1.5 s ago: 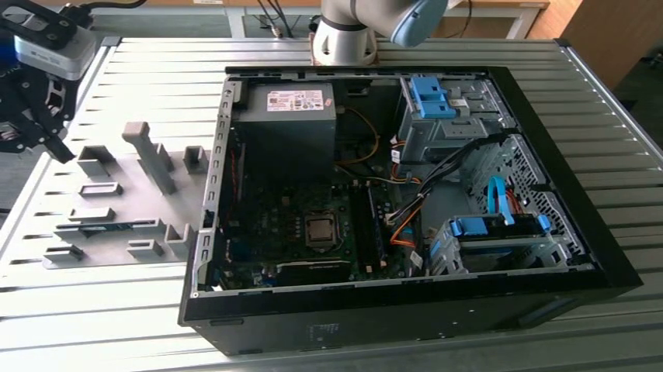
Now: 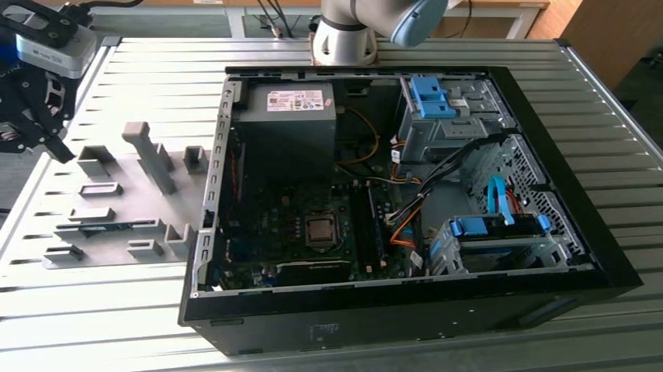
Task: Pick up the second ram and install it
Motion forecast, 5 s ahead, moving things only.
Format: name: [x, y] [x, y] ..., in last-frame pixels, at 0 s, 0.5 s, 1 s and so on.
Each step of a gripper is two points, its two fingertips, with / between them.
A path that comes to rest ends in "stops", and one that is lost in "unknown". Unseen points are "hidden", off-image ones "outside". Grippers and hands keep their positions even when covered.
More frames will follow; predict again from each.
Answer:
gripper: [69, 157]/[68, 158] [69, 157]/[68, 158] [69, 158]/[69, 159] [70, 159]/[69, 160] [70, 160]/[70, 160] [70, 160]/[70, 161] [70, 160]/[70, 161] [70, 160]/[70, 161] [72, 159]/[68, 164] [73, 162]/[70, 167] [79, 158]/[67, 176]

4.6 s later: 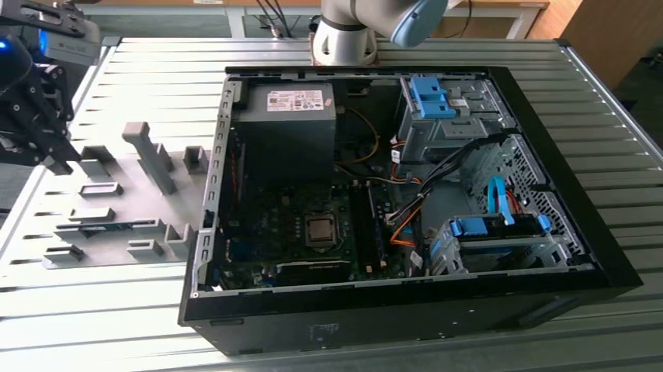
gripper: [74, 162]/[70, 168] [79, 158]/[68, 176] [81, 161]/[70, 178] [82, 161]/[70, 179] [82, 161]/[71, 179] [84, 162]/[72, 180] [85, 163]/[74, 181] [86, 164]/[74, 181] [86, 166]/[75, 184] [88, 171]/[77, 188] [89, 176]/[79, 193]

